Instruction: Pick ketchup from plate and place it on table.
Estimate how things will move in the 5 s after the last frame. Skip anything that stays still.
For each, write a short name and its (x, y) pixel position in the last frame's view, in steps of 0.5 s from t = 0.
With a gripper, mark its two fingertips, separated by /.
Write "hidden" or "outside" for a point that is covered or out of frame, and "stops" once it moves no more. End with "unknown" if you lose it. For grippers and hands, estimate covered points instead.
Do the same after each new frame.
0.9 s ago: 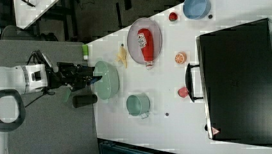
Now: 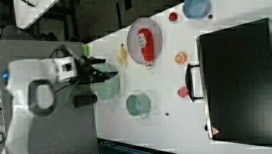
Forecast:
red ketchup bottle: (146, 46) (146, 46) (146, 46) (146, 45) (146, 43) (145, 44) (144, 44) (134, 52) (133, 67) (144, 78) (166, 87)
black robot gripper: (118, 73)/(105, 60) (137, 60)/(125, 54) (148, 53)/(136, 50) (152, 48)/(141, 47) (152, 45)/(142, 45) (151, 46)/(141, 46) (150, 46)/(140, 46) (141, 55)/(131, 54) (140, 71)/(129, 69) (148, 83)/(138, 80) (166, 92)/(157, 88)

